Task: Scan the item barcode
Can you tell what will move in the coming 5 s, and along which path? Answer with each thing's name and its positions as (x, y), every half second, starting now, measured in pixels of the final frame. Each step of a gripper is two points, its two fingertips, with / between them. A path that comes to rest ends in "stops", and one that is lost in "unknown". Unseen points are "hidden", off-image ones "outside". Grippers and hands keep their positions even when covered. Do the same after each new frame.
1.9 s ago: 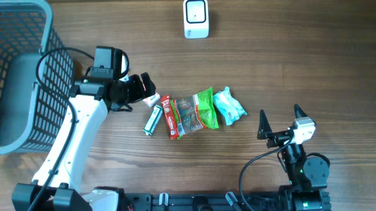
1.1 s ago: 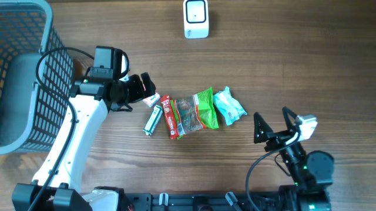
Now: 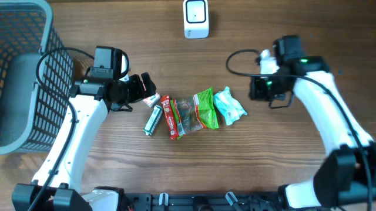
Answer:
light teal packet: (230, 106) (230, 106) (236, 109) (236, 109) (236, 112) (236, 112) (236, 113) (237, 113) stops
robot's right gripper: (250, 95)/(250, 95) (236, 107)/(236, 107) (243, 107)/(244, 107) (237, 108)/(237, 108) (236, 116)/(237, 116) (237, 118)/(237, 118) (231, 122)/(236, 122) (230, 101)/(246, 95) (232, 106)/(242, 101) (232, 98)/(245, 92) (237, 108)/(238, 108)

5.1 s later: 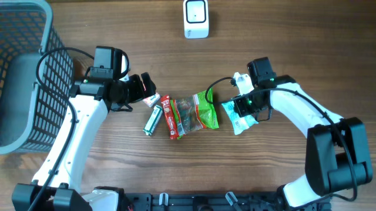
light teal packet: (239, 115) (247, 114) (254, 112) (258, 114) (257, 114) (255, 114) (251, 115) (251, 115) (247, 115) (242, 119) (238, 123)
robot's right gripper: (238, 109)/(239, 109) (238, 75)/(240, 75) (264, 88)/(265, 89) (257, 94)/(280, 110) (266, 96)/(266, 96) (249, 114)/(252, 114) (255, 93)/(274, 92) (253, 111)/(269, 109) (247, 114)/(259, 113) (245, 109)/(259, 109) (244, 121)/(260, 123)

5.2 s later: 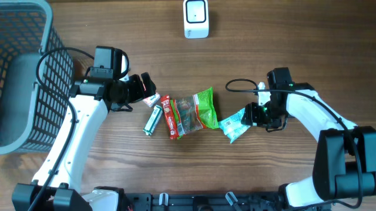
light teal packet: (237, 124) (244, 117) (247, 113) (250, 107) (262, 58) hidden hidden (201, 7) (206, 7) (230, 19) (277, 77)
robot's right gripper: (243, 122)/(257, 124) (252, 113)/(257, 114) (256, 110)/(266, 114) (258, 111)/(261, 112) (274, 55)/(277, 55) outside outside (196, 10)/(197, 8) (197, 14)/(198, 12) (231, 6)/(233, 4) (288, 82)/(291, 82)

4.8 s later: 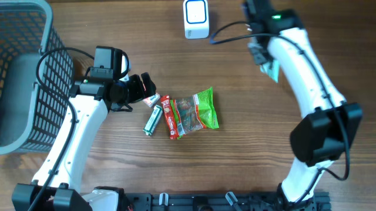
light teal packet: (270, 66) (289, 94) (293, 100) (293, 100) (293, 100) (293, 100) (293, 100) hidden (293, 100) stops
green and clear snack bag: (194, 113) (194, 113) (194, 113) (194, 113) (198, 113) (215, 107) (225, 103) stops
robot's left gripper: (128, 98)/(154, 87) (128, 98)/(154, 87) (128, 98)/(154, 87) (128, 98)/(154, 87) (128, 98)/(154, 87) (128, 98)/(154, 87) (134, 91)/(158, 77) (189, 88)/(189, 88) (212, 100)/(213, 100) (210, 104)/(213, 103) (207, 107)/(210, 106)
robot's right gripper: (272, 56)/(275, 55) (292, 94)/(316, 98) (226, 79)/(252, 76) (206, 106)/(220, 103) (216, 111)/(216, 110) (230, 98)/(251, 96) (231, 99)/(255, 95) (234, 99)/(249, 98) (237, 99)/(251, 99) (244, 103)/(251, 103) (247, 104)/(248, 104)

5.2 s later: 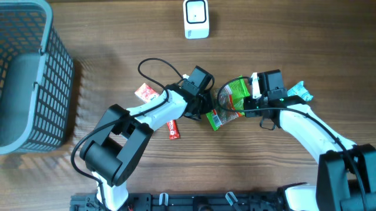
green and clear snack bag: (228, 104) (234, 102) (237, 102) (241, 102) (242, 102) (243, 102) (241, 102) (237, 102) (234, 103) stops
robot's left gripper: (206, 108)/(210, 106) (205, 107)/(211, 105) (216, 103)/(216, 103) (220, 105)/(222, 104) (220, 105)/(222, 105) (219, 105)/(222, 104) (219, 105)/(222, 104) (219, 105)/(224, 104) (208, 99)/(210, 98) (208, 102)/(212, 101) (208, 102)/(212, 101)
robot's right gripper: (251, 103)/(252, 103) (252, 96)/(263, 94) (238, 92)/(254, 89) (235, 97)/(253, 94) (237, 95)/(255, 92) (235, 95)/(256, 89) (235, 102)/(256, 97) (232, 103)/(251, 99) (231, 101)/(249, 98) (228, 98)/(249, 96) (231, 98)/(248, 96)

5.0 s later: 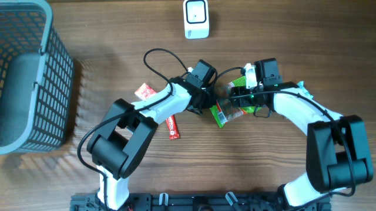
green and clear snack bag: (234, 101) (229, 105) (227, 97) (225, 88) (203, 50) hidden hidden (203, 1) (197, 2) (211, 25) (236, 59)
robot's left gripper: (208, 102)/(212, 101) (209, 102)/(209, 102) (158, 69)/(162, 67) (90, 77)/(111, 55) stops
robot's right gripper: (231, 98)/(248, 96) (232, 100)/(232, 100) (229, 103)/(229, 103) (231, 84)/(231, 84) (217, 34)/(218, 34) (173, 16)/(173, 16) outside outside outside (192, 0)/outside (251, 71)/(251, 71)

